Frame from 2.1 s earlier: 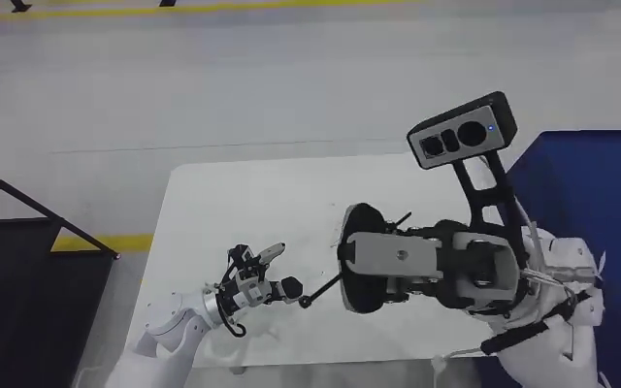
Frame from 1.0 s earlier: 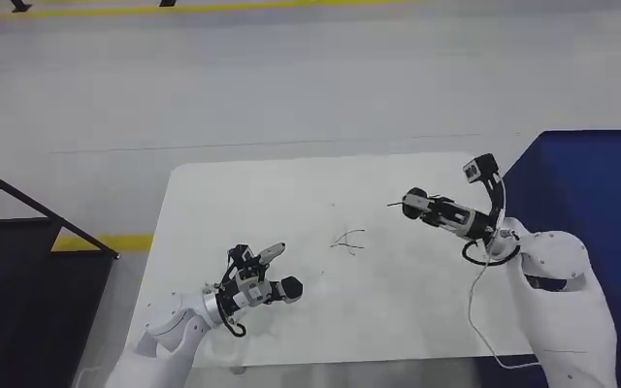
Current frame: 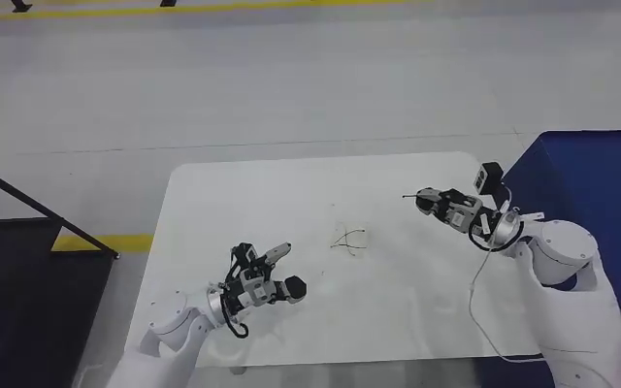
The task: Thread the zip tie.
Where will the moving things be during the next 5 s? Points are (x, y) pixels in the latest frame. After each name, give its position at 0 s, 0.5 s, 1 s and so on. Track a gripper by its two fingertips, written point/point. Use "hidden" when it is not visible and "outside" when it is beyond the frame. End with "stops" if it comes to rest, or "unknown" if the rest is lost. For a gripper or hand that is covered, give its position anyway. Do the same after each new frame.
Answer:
black zip tie: (424, 197) (457, 182) (471, 176) stops
black zip tie: (346, 235) (346, 235) (346, 235) (346, 235) (346, 235) (346, 235) (346, 235) (346, 233) (350, 229) (355, 225) (357, 223)
robot's left gripper: (305, 286)/(288, 241) (331, 207)/(378, 210) (341, 209)/(395, 232) (353, 193)/(380, 211) (361, 214)/(361, 214) (345, 219)/(361, 233) (345, 225)/(357, 235) (349, 231)/(353, 235) (356, 224)/(356, 225) (356, 217)/(357, 218) (366, 218)/(366, 218)
robot's right gripper: (417, 191)/(417, 192) (465, 171)/(465, 171) stops

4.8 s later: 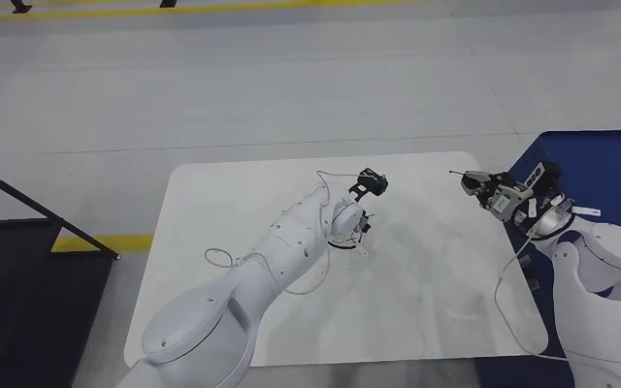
black zip tie: (358, 222) (356, 223) hidden hidden hidden hidden hidden (357, 242) stops
robot's left gripper: (362, 220)/(362, 221) (354, 214)/(365, 223) (343, 206)/(376, 232) (350, 210)/(370, 224) (344, 219)/(364, 230) (347, 225)/(364, 234) (354, 235)/(355, 236) (356, 220)/(356, 220) (342, 222)/(353, 228) (343, 218)/(357, 226) (341, 222)/(353, 229)

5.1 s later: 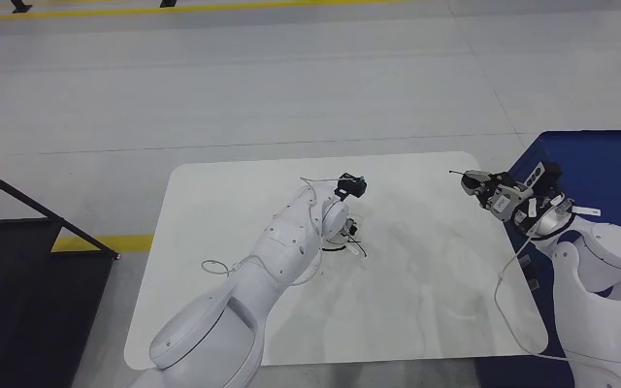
black zip tie: (355, 242) (355, 242) (354, 242) (358, 247) (366, 243) (371, 238) (373, 237) (375, 236) (378, 234) (381, 235) (385, 236)
black zip tie: (345, 242) (346, 242) (346, 242) (348, 245) (349, 244) (350, 241) (351, 238) (353, 235) (355, 232) (360, 232) (367, 233)
robot's left gripper: (341, 222)/(352, 229) (345, 231)/(354, 236) (348, 229)/(357, 234) (349, 233)/(359, 241) (355, 236)/(355, 236) (355, 225)/(355, 226) (354, 227)/(358, 230) (354, 230)/(355, 231) (361, 221)/(361, 221) (370, 212)/(370, 212) (397, 183)/(398, 184)

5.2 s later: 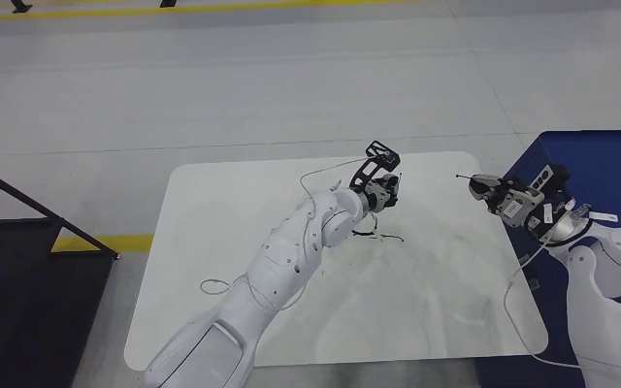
black zip tie: (477, 180) (481, 187) (477, 188) (468, 192) (459, 195) (457, 193) (459, 189) (461, 186) (464, 183) (465, 182) (459, 187)
black zip tie: (398, 189) (416, 156) (432, 150) (438, 151) (438, 152) (438, 155) (439, 159) (440, 161) (441, 162) (446, 164) (447, 167)
robot's left gripper: (398, 184)/(398, 184) (417, 142)/(417, 143) (426, 145)/(426, 145) (438, 145)/(439, 145) (438, 145)/(438, 145) (437, 148)/(437, 149) (439, 152)/(439, 152) (441, 155)/(441, 155) (439, 155)/(440, 155) (446, 160)/(446, 160) (414, 154)/(463, 162)
robot's right gripper: (472, 175)/(471, 175) (476, 181)/(476, 181) (474, 181)/(474, 181) (460, 187)/(460, 187) (455, 187)/(454, 188) (453, 185)/(452, 186) (452, 185)/(452, 185) (455, 183)/(454, 183) (462, 175)/(461, 176) (459, 176)/(458, 176) (456, 178)/(456, 178)

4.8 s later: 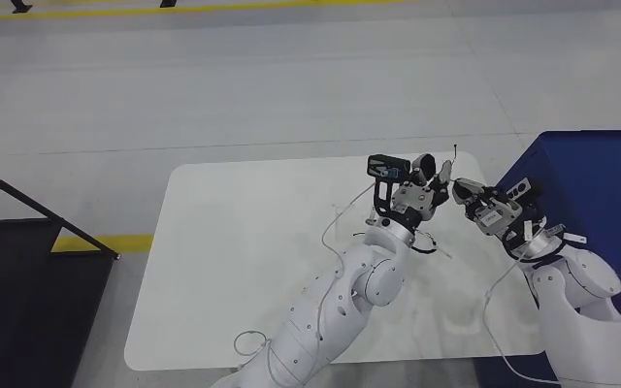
black zip tie: (463, 183) (454, 193) (459, 190) (464, 187) (462, 186) (462, 186) (462, 186) (462, 186) (462, 186) (469, 178) (477, 169)
black zip tie: (451, 165) (441, 170) (448, 164) (454, 159) (455, 158) (455, 157) (454, 157) (454, 156) (454, 156) (456, 171) (459, 189)
robot's left gripper: (434, 157)/(452, 161) (374, 138)/(439, 146) (361, 141)/(434, 166) (384, 151)/(442, 189) (411, 162)/(451, 196) (433, 170)/(452, 186) (441, 171)/(448, 178) (441, 171)/(446, 176) (443, 176)/(444, 176) (450, 185)/(450, 185) (456, 206)/(456, 206)
robot's right gripper: (456, 178)/(456, 178) (447, 188)/(447, 188) (450, 186)/(449, 187) (458, 177)/(457, 177) (453, 179)/(453, 180) (453, 179)/(453, 180) (453, 179)/(453, 180) (453, 179)/(453, 180) (453, 179)/(453, 180) (460, 173)/(459, 173) (471, 164)/(470, 164)

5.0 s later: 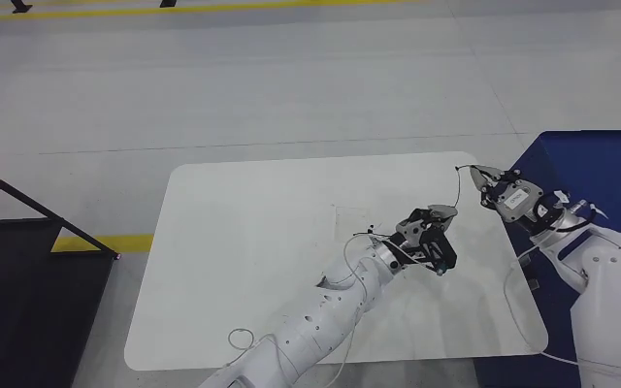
black zip tie: (477, 169) (474, 170) (472, 169) (429, 202) (392, 234) (379, 262) (371, 255) (394, 232) (418, 204) (391, 196) (375, 210)
black zip tie: (459, 189) (448, 184) (441, 178) (399, 222) (362, 267) (343, 314) (329, 301) (358, 261) (385, 222) (368, 210) (361, 219)
robot's left gripper: (456, 206)/(456, 206) (450, 199)/(455, 207) (378, 160)/(422, 207) (306, 169)/(342, 227) (302, 165)/(340, 221) stops
robot's right gripper: (471, 164)/(470, 164) (464, 166)/(463, 167) (463, 163)/(463, 164) (430, 175)/(429, 175) (358, 249)/(358, 250) (345, 275)/(345, 277) (353, 248)/(353, 249) (388, 216)/(388, 217) (401, 211)/(400, 212) (393, 189)/(393, 189) (367, 204)/(366, 212)

